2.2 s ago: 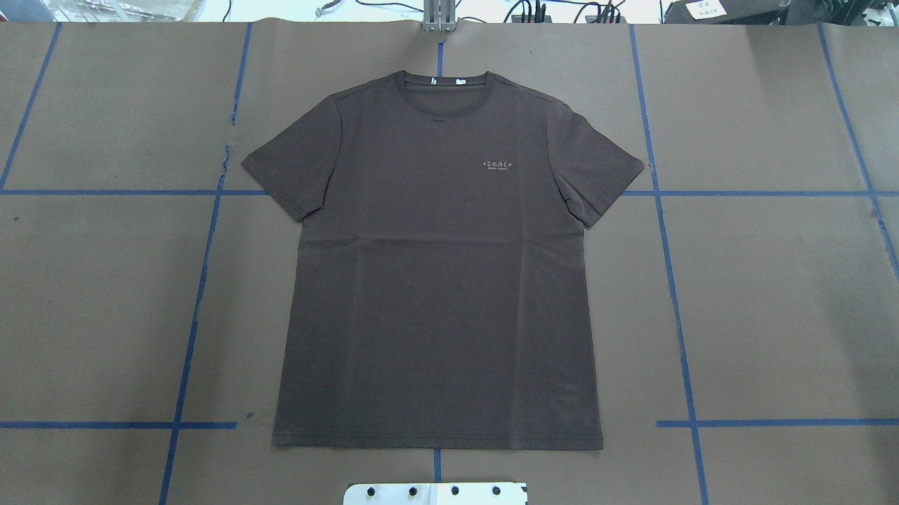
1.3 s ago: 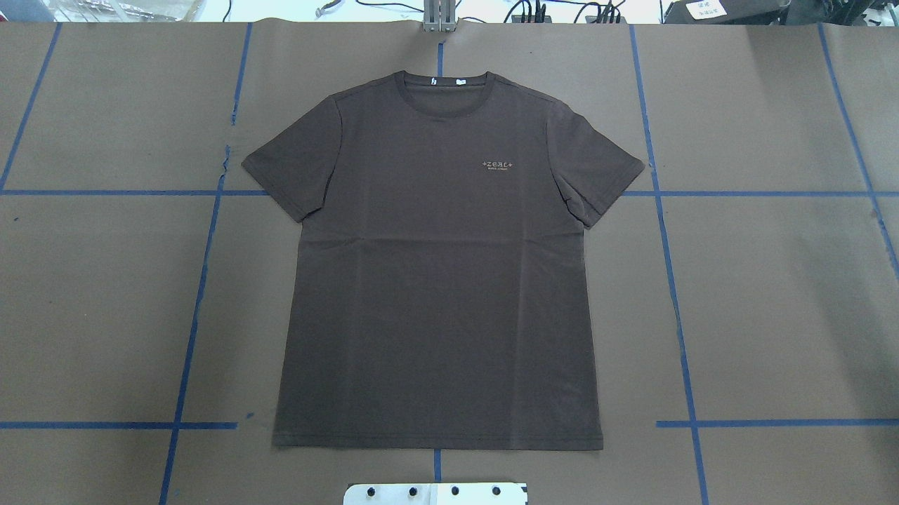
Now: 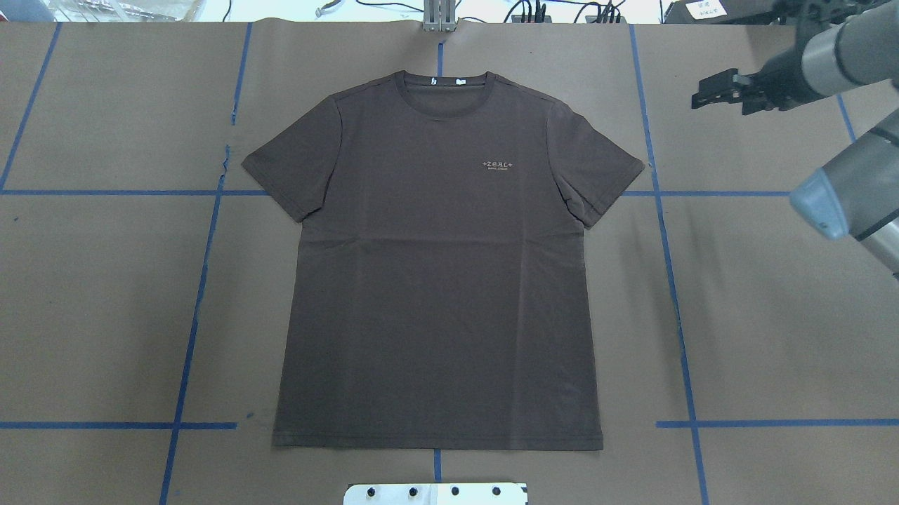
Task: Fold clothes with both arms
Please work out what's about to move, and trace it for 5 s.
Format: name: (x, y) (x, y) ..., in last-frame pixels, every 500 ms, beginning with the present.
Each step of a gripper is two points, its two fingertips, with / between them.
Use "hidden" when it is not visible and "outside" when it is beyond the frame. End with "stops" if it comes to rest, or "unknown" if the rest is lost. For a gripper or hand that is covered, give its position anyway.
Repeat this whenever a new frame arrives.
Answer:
robot's left gripper: outside outside outside outside outside outside outside outside outside outside/(7, 93) (78, 63)/(121, 85)
robot's right gripper: (688, 105)/(735, 110) (624, 138)/(662, 143) (617, 157)/(650, 160) (618, 165)/(647, 168) (621, 163)/(633, 164) (610, 149)/(610, 149) (548, 141)/(549, 142) (521, 150)/(524, 150) (515, 116)/(550, 120) (606, 57)/(658, 57) (758, 47)/(806, 41)

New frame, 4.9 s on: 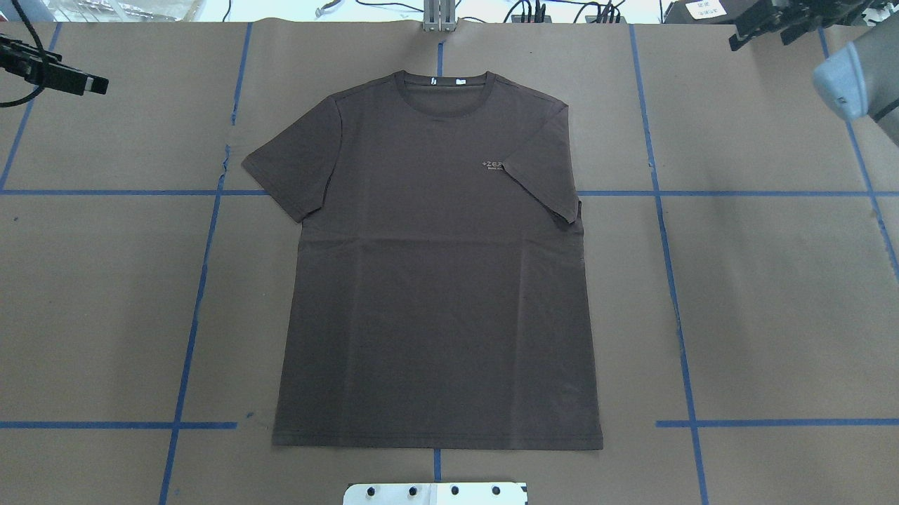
robot's left gripper: (64, 63)/(107, 86) (122, 73)/(165, 84) (162, 83)/(197, 87) (222, 118)/(252, 118) (229, 136)/(257, 137) (237, 150)/(263, 151) (241, 157)/(265, 159) (250, 158)/(259, 158) (268, 150)/(269, 150) (319, 147)/(320, 147) (348, 152)/(349, 152)
robot's right gripper: (735, 46)/(783, 40) (855, 72)/outside outside outside stops

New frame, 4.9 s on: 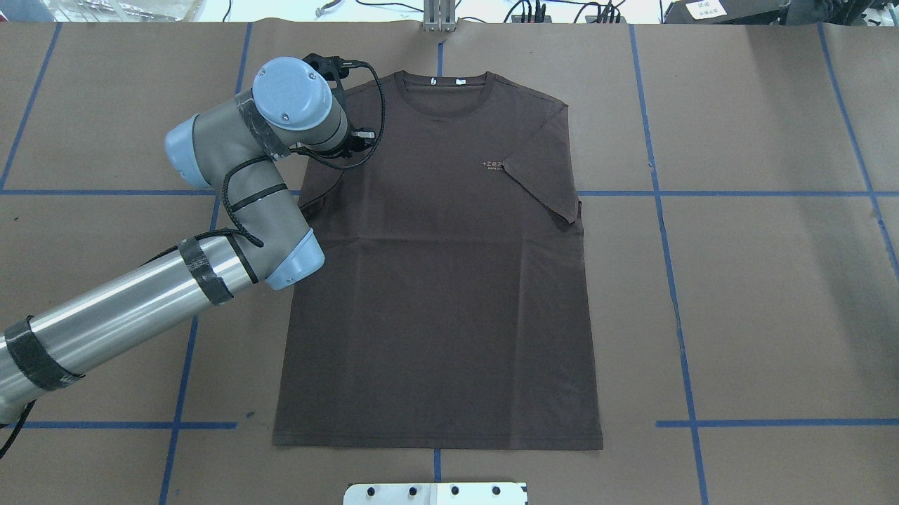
robot's left gripper: (346, 152)/(347, 152) (349, 152)/(357, 152) (320, 153)/(367, 156) (300, 168)/(356, 173) (305, 191)/(361, 197) (306, 260)/(363, 261) (298, 345)/(345, 338) (291, 409)/(323, 400) (274, 422)/(305, 413) (273, 436)/(304, 428) (273, 441)/(302, 433)
robot's right gripper: outside outside outside (879, 155)/outside (827, 190)/(879, 198) (748, 259)/(794, 277) (657, 334)/(703, 354) (597, 367)/(641, 388) stops

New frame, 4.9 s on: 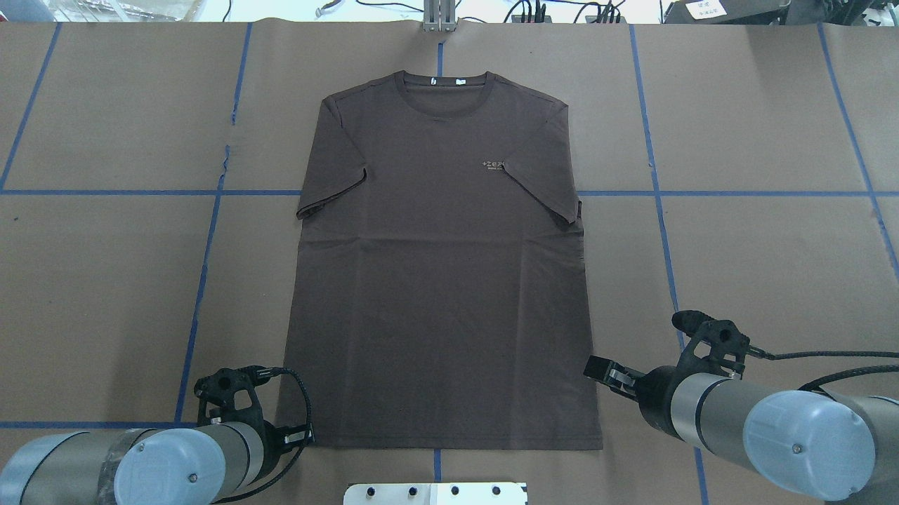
dark brown T-shirt: (440, 268) (440, 268) (440, 268) (440, 268) (440, 268) (440, 268) (440, 268) (440, 268) (440, 268) (435, 324) (435, 300)
robot's left gripper: (273, 440)/(302, 433) (272, 441)/(302, 434) (280, 440)/(295, 436) (292, 438)/(293, 438) (296, 432)/(297, 431) (296, 422)/(297, 422) (296, 417)/(297, 417) (296, 417)/(297, 417) (292, 419)/(293, 419) (235, 460)/(236, 460) (233, 393)/(234, 393)
robot's right gripper: (590, 369)/(636, 391) (590, 369)/(636, 391) (590, 370)/(636, 392) (586, 372)/(631, 393) (573, 394)/(611, 415) (575, 426)/(612, 446) (578, 439)/(610, 457) (591, 443)/(595, 446) (593, 435)/(595, 436) (630, 463)/(631, 464) (634, 407)/(635, 408)

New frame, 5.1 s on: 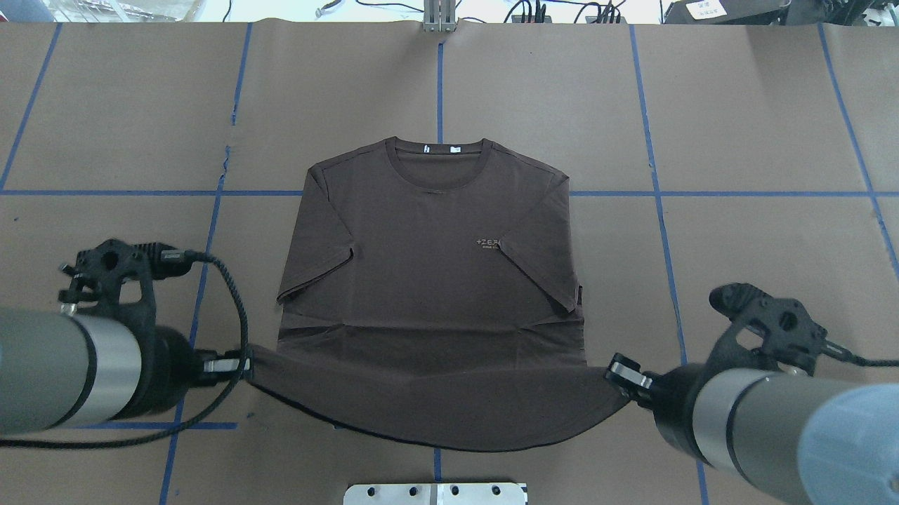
dark brown T-shirt: (435, 297) (432, 253) (430, 242) stops
robot's left gripper: (237, 374)/(238, 374) (250, 233)/(252, 233) (273, 176)/(274, 176) (293, 163)/(294, 163) (298, 163)/(299, 163) (294, 163)/(295, 163) (279, 158)/(307, 163) (232, 200)/(283, 209) (254, 281)/(287, 280) (277, 310)/(299, 307) (287, 312)/(292, 311)
robot's right gripper: (630, 393)/(631, 394) (610, 273)/(612, 273) (580, 209)/(581, 209) (559, 186)/(559, 187) (566, 168)/(567, 168) (574, 169)/(575, 170) (560, 165)/(580, 173) (554, 154)/(605, 169) stops

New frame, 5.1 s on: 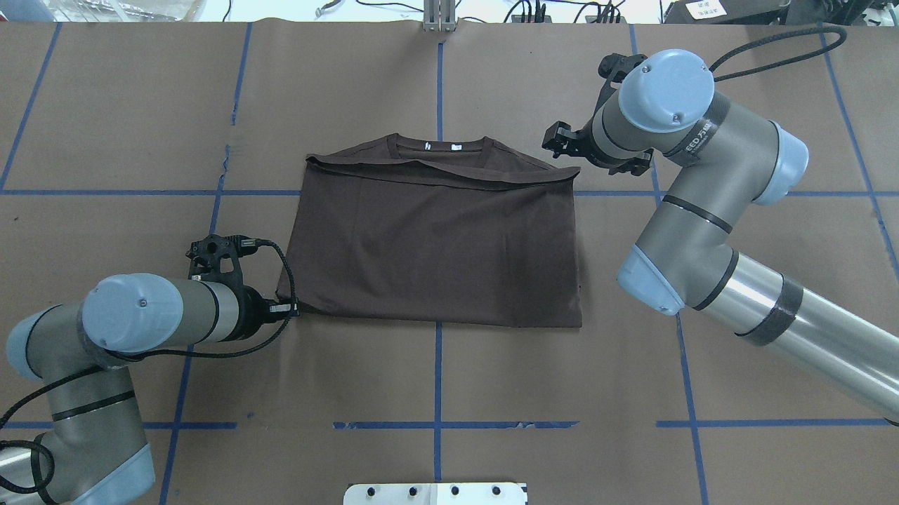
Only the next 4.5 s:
dark brown T-shirt: (433, 236) (433, 236) (433, 236) (433, 236) (433, 236) (433, 236) (416, 228) (397, 211) (382, 187) (368, 164)
robot's left gripper: (288, 311)/(290, 311) (286, 306)/(288, 305) (265, 293)/(296, 291) (282, 285)/(308, 282) (284, 281)/(310, 278) (286, 281)/(299, 279) (273, 254)/(275, 254) (252, 165)/(254, 165) (267, 80)/(269, 80) (258, 60)/(285, 65)
robot's right gripper: (558, 154)/(609, 169) (558, 153)/(609, 168) (558, 153)/(609, 168) (559, 154)/(610, 168) (560, 154)/(611, 169) (560, 154)/(611, 169) (560, 155)/(611, 170) (560, 154)/(611, 169) (560, 148)/(612, 164) (540, 147)/(591, 163)

